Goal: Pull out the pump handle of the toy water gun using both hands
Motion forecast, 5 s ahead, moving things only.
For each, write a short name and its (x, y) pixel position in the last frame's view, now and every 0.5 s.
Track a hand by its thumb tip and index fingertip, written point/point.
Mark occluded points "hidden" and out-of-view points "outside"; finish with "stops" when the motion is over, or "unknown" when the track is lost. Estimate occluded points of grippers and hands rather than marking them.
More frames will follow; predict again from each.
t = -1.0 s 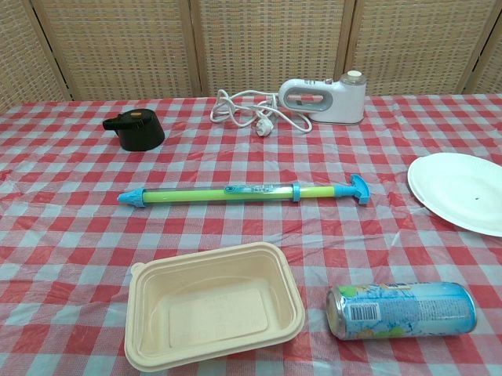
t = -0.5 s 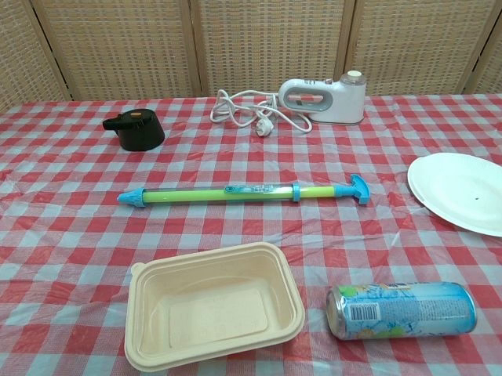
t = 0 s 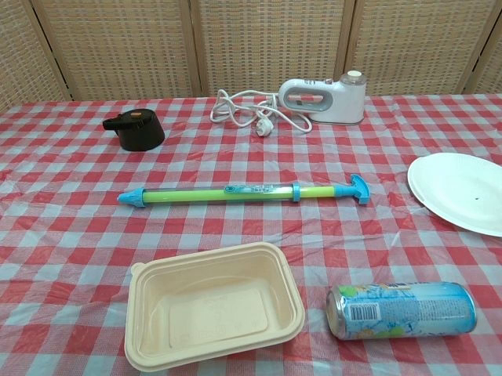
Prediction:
green and blue toy water gun: (244, 193) (244, 193) (244, 193) (244, 193) (244, 193) (244, 193) (243, 196) (233, 195) (215, 155) (195, 140) (181, 140)
right robot hand: outside outside (396, 203)/(367, 154) (342, 197)/(328, 174) (341, 196)/(327, 175) (343, 201)/(333, 184) (343, 205)/(338, 189) (340, 199)/(338, 185) (332, 166)/(331, 153) (311, 150)/(310, 136) (296, 150)/(294, 136)

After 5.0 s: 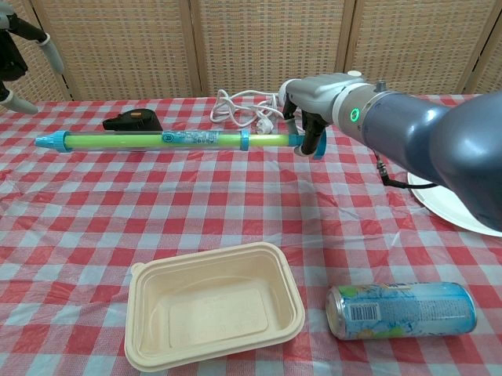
green and blue toy water gun: (181, 140) (169, 131) (167, 126) (169, 128) (169, 127) (171, 126) (175, 123) (189, 120) (224, 161) (231, 171) (231, 171)
left robot hand: (35, 110)/(60, 71) (55, 126)/(76, 94) (70, 135)/(84, 111) (74, 136)/(84, 116) (57, 137)/(66, 118) (21, 145)/(29, 128) (7, 145)/(16, 129) (11, 144)/(20, 128) (21, 155)/(47, 101) (16, 156)/(45, 85) outside
right robot hand: (296, 150)/(294, 136) (289, 143)/(287, 129) (289, 141)/(286, 126) (291, 144)/(289, 128) (306, 140)/(305, 126) (338, 127)/(336, 113) (359, 119)/(357, 105) (379, 115)/(378, 100) (400, 145)/(379, 100) (417, 162)/(387, 99) (443, 161)/(413, 67)

